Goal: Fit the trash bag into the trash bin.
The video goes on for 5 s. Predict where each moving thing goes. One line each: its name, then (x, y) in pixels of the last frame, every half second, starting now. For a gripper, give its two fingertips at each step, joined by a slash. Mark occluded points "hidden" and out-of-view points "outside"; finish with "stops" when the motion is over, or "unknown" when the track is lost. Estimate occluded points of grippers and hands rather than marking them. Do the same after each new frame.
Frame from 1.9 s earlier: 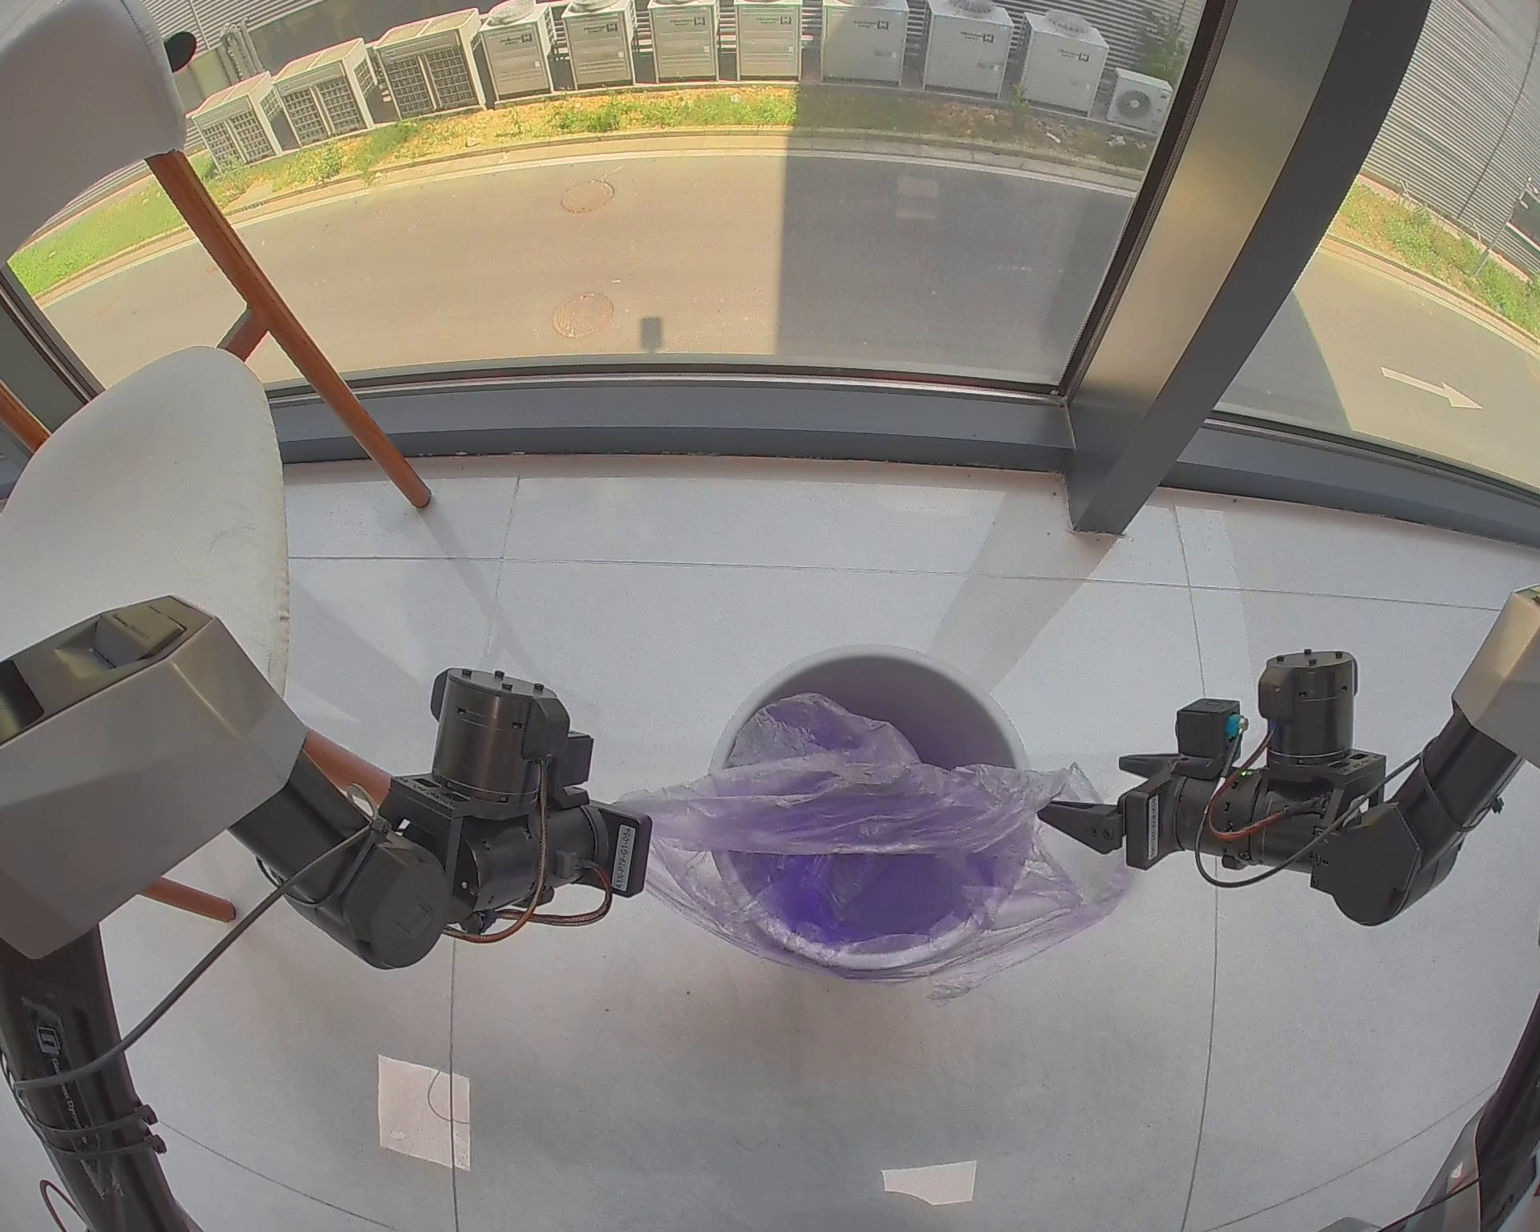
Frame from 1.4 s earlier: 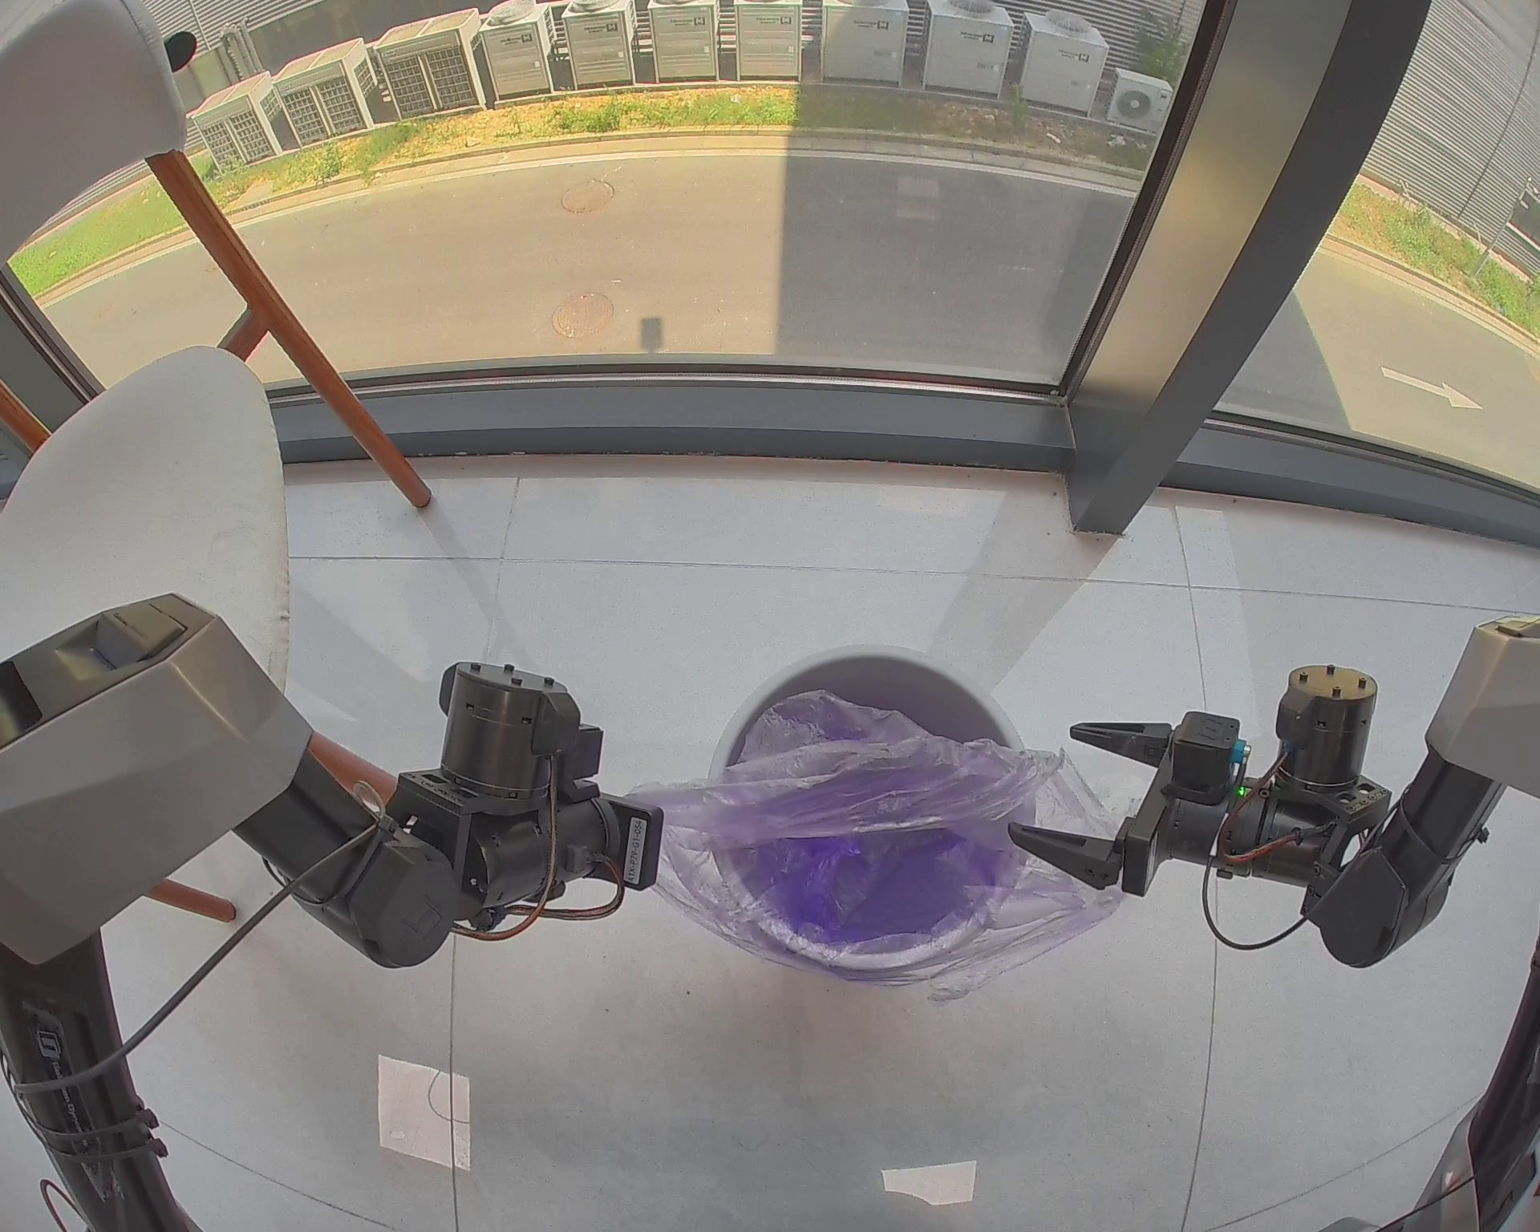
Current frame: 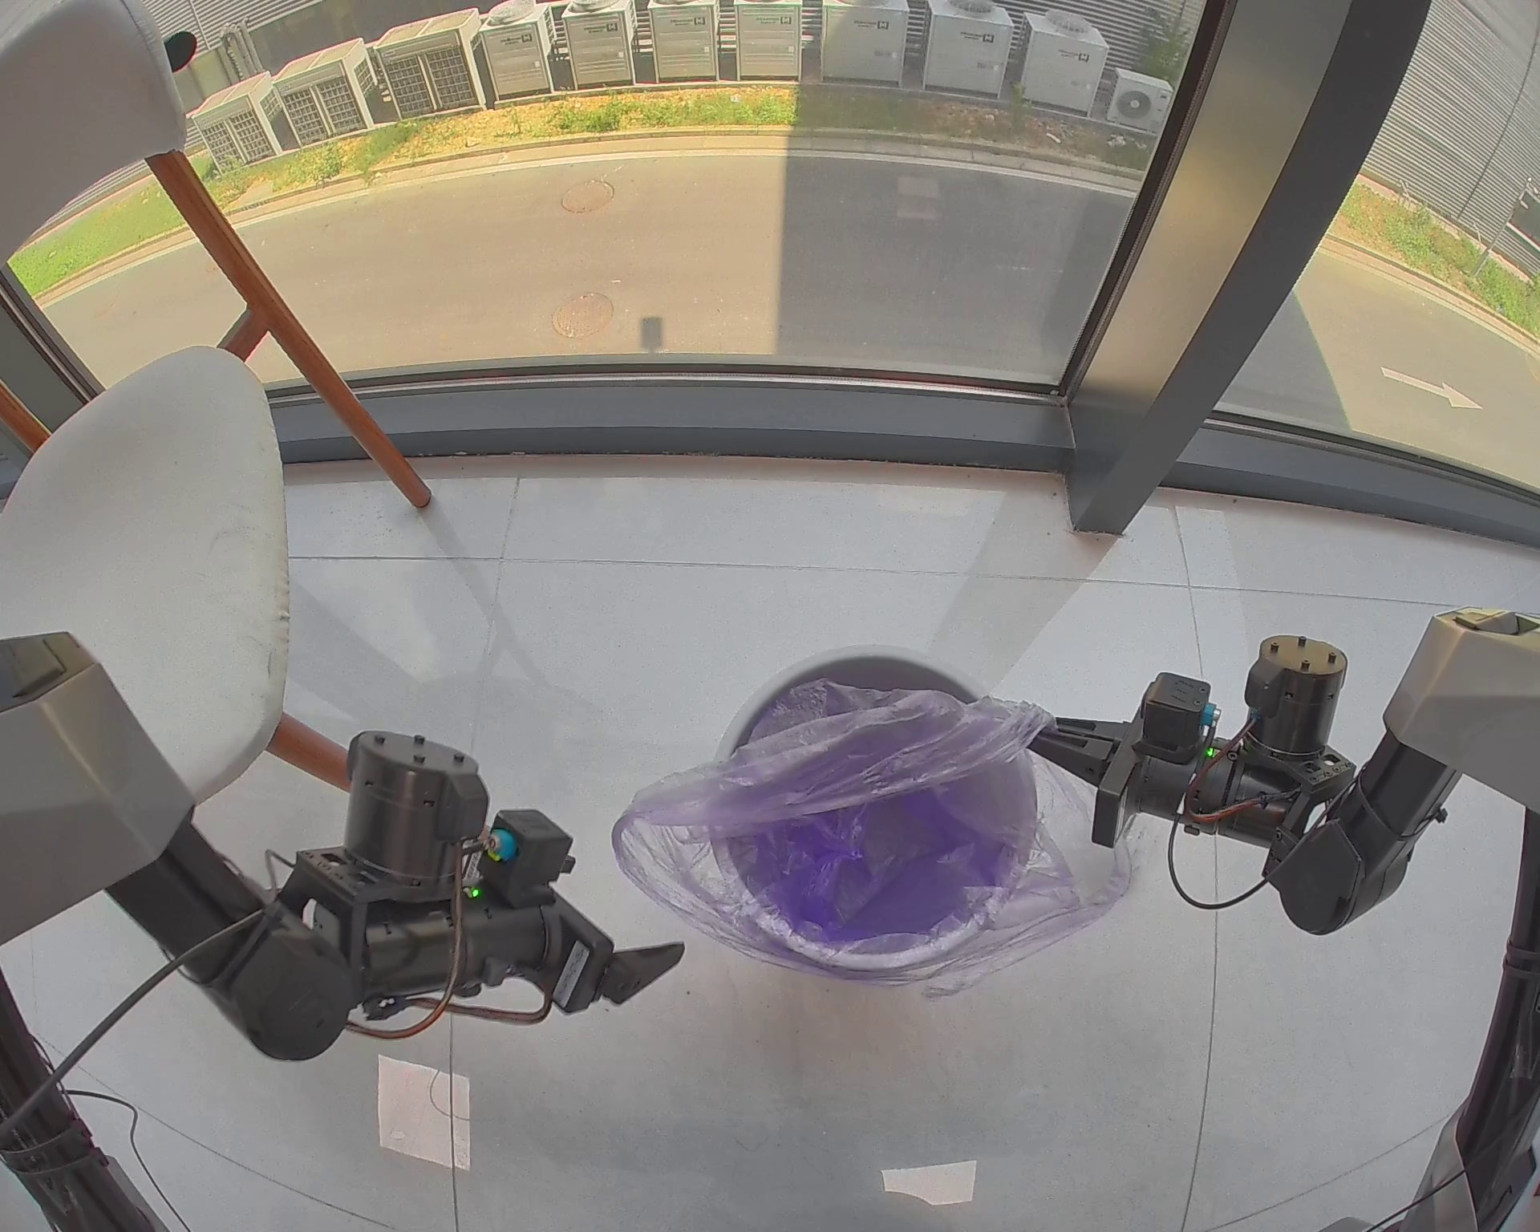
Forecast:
purple translucent trash bag: (876, 840) (873, 840) (874, 840) (876, 837) (868, 806) (868, 788) (869, 782) (870, 789) (871, 796) stops
robot's left gripper: (572, 864)/(677, 940) (597, 773)/(694, 878) (708, 713)/(797, 825) (756, 768)/(776, 793) (727, 697)/(732, 701) (741, 644)/(746, 647) (741, 624)/(747, 626) (731, 606)/(737, 605) (741, 661)/(746, 661) (722, 672)/(727, 670) (624, 684)/(697, 607)
robot's right gripper: (1020, 727)/(1023, 723) (1009, 733)/(1012, 729) (1004, 731)/(1007, 727) (1004, 728)/(1006, 724) (1006, 657)/(1009, 653) (995, 609)/(998, 606) (1003, 600)/(1006, 599) (1013, 594)/(1016, 595) (1007, 635)/(1010, 636) (1000, 668)/(1002, 668) (1009, 663)/(1060, 691)

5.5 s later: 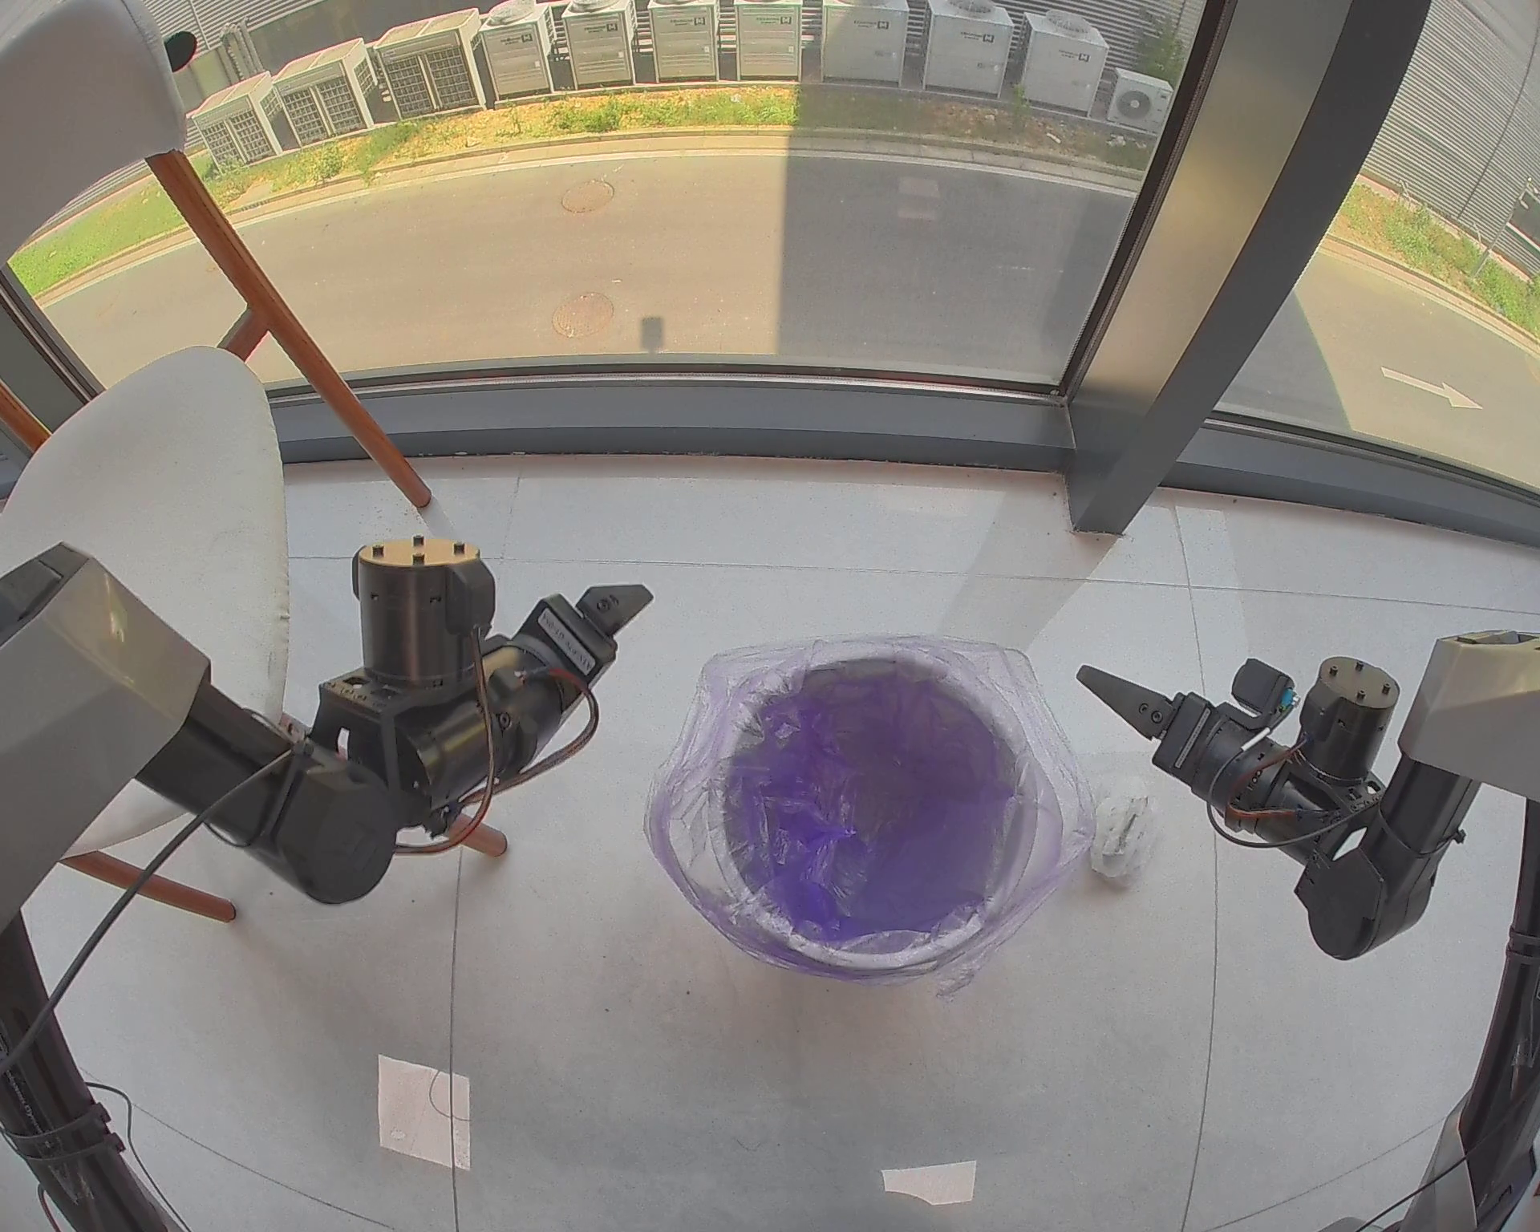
robot's left gripper: (568, 691)/(643, 596) (577, 811)/(674, 742) (580, 865)/(672, 805) (581, 869)/(673, 810) (639, 846)/(648, 841) (660, 864)/(665, 862) (653, 866)/(658, 864) (646, 850)/(650, 848) (650, 854)/(654, 852) (650, 856)/(655, 854) (634, 826)/(639, 824)
robot's right gripper: (1084, 667)/(1130, 702) (1108, 752)/(1160, 778) (1059, 821)/(1115, 842) (1066, 824)/(1069, 825) (1067, 820)/(1070, 821) (1065, 824)/(1068, 824) (1047, 827)/(1050, 827) (1046, 820)/(1048, 820) (1051, 812)/(1054, 812) stops

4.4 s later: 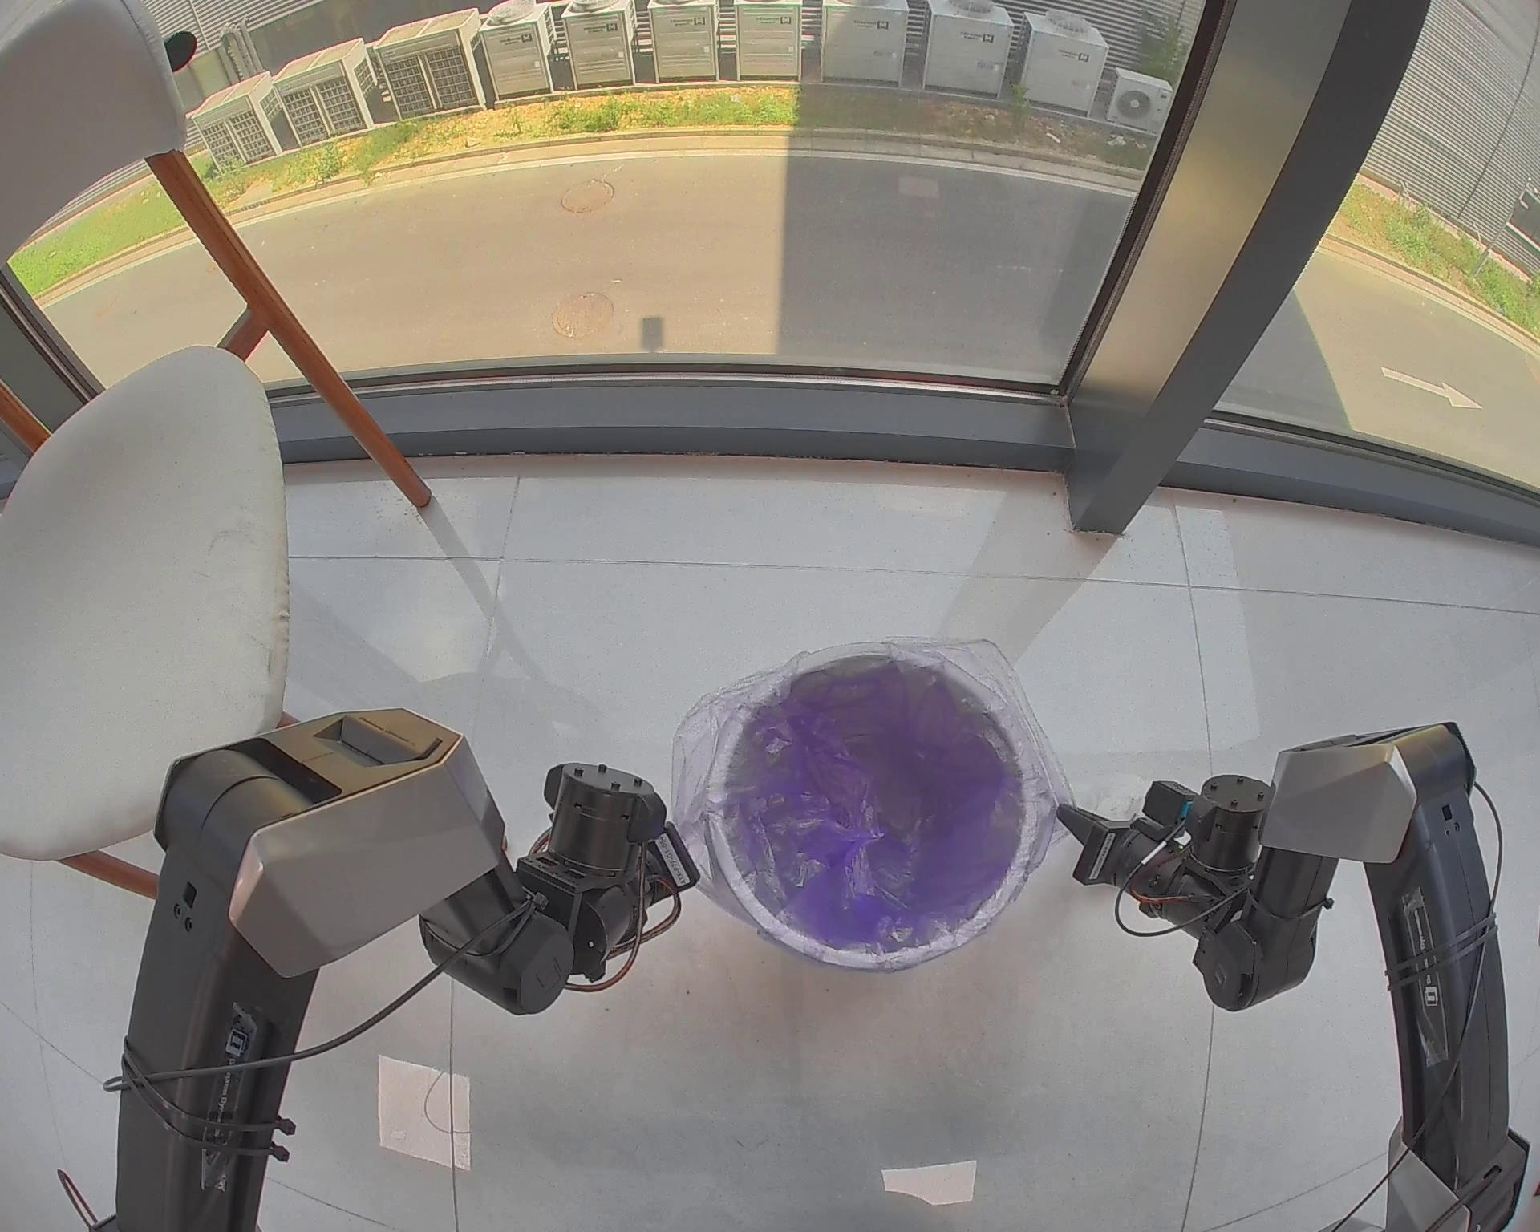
crumpled white plastic wad: (1121, 830) (1121, 830) (1121, 830) (1121, 830) (1121, 830) (1121, 830) (1121, 830) (1121, 830) (1121, 830) (1179, 773) (1236, 715)
robot's left gripper: (647, 855)/(652, 853) (638, 845)/(643, 843) (583, 812)/(589, 809) (534, 807)/(540, 804) (512, 804)/(518, 801) (496, 821)/(502, 818) (479, 869)/(484, 867) (466, 912)/(471, 910) (461, 907)/(466, 905) (418, 863)/(423, 860) (364, 808)/(367, 804)
robot's right gripper: (1062, 808)/(1065, 809) (1062, 810)/(1066, 811) (1063, 812)/(1066, 812) (1030, 819)/(1096, 822) (1072, 817)/(1136, 827) (1171, 801)/(1239, 811) (1139, 761)/(1223, 771) (1085, 796)/(1172, 797) (1075, 823)/(1160, 823) (1127, 808)/(1134, 808) (1203, 729)/(1211, 730)

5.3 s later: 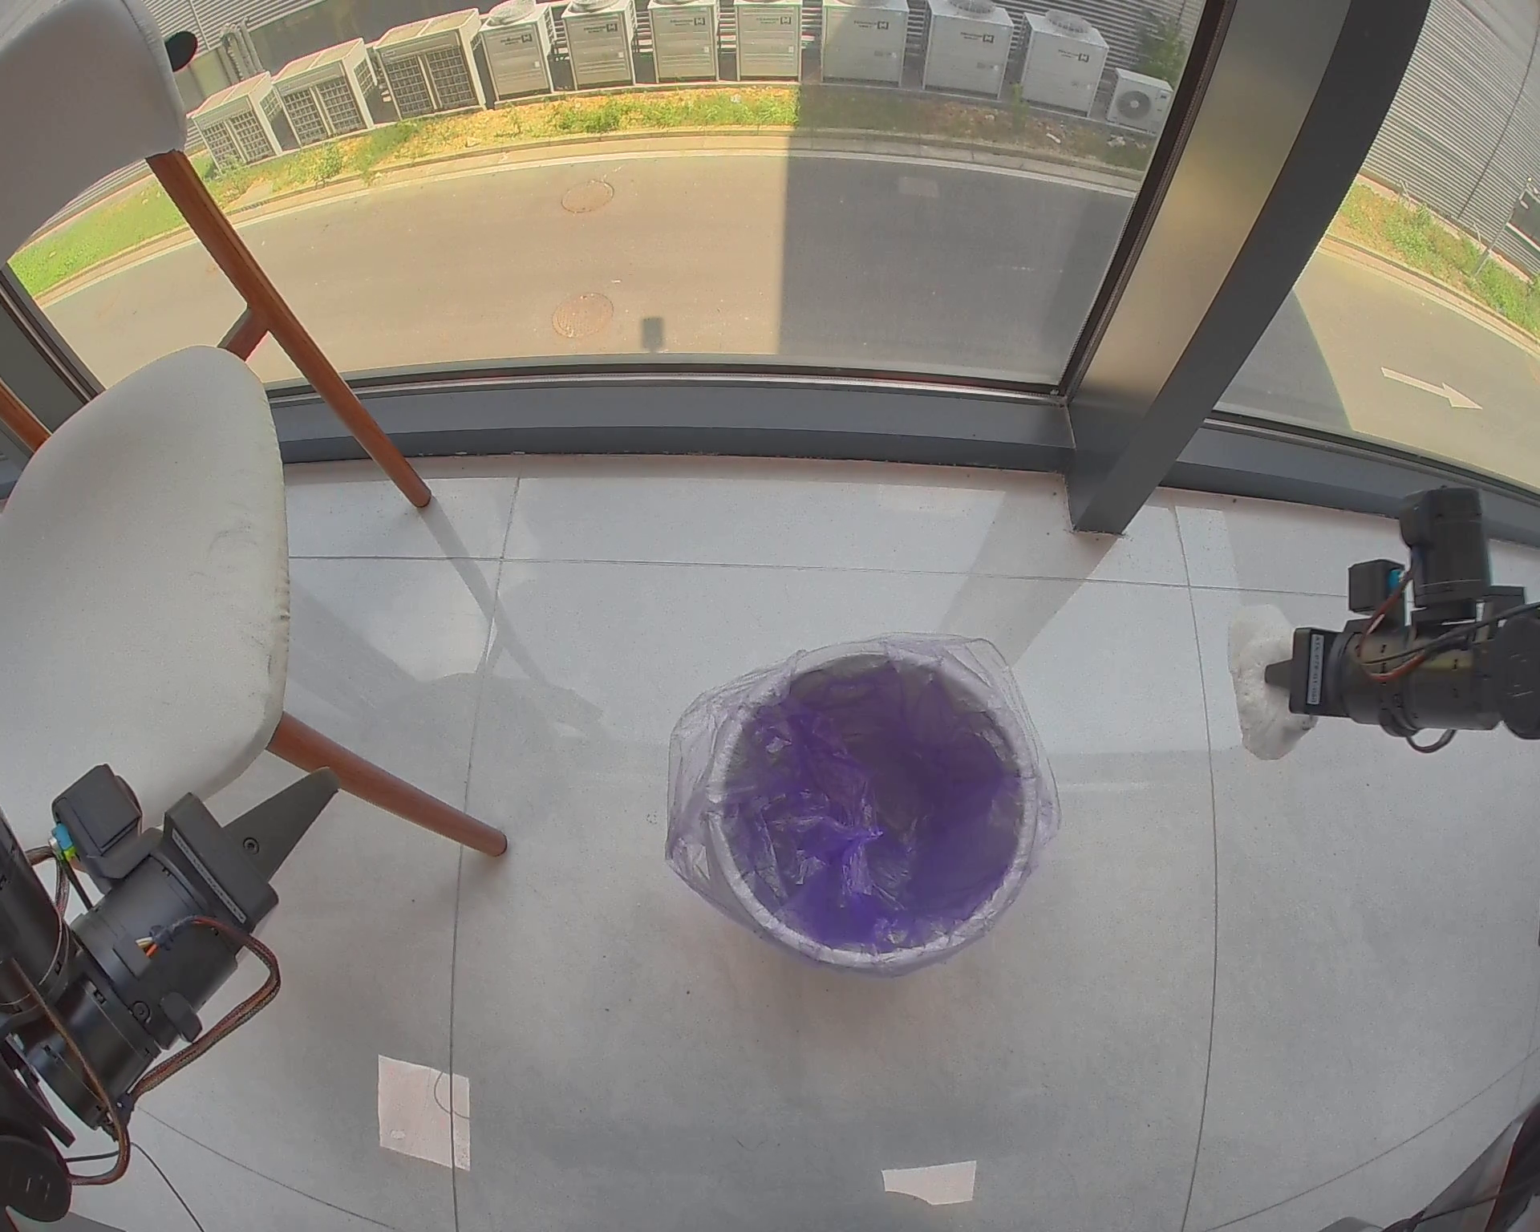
crumpled white plastic wad: (1270, 681) (1210, 688) (1039, 729) (950, 743) (899, 758) (872, 773) (860, 794) (859, 808) stops
robot's left gripper: (335, 788)/(338, 783) (338, 836)/(342, 834) (335, 880)/(339, 881) (307, 841)/(310, 842) (291, 830)/(294, 830) (274, 818)/(277, 818) (267, 814)/(270, 813) (255, 809)/(258, 809) (224, 794)/(227, 794) (148, 760)/(151, 759) (119, 930)/(123, 931)
robot's right gripper: (1270, 676)/(1278, 678) (1213, 680)/(1222, 677) (1049, 728)/(1059, 724) (937, 751)/(947, 747) (899, 778)/(909, 774) (862, 781)/(871, 777) (821, 785)/(892, 761) (814, 745)/(917, 713) (952, 589)/(1065, 572) (1338, 457)/(1424, 482) (1500, 577)/outside

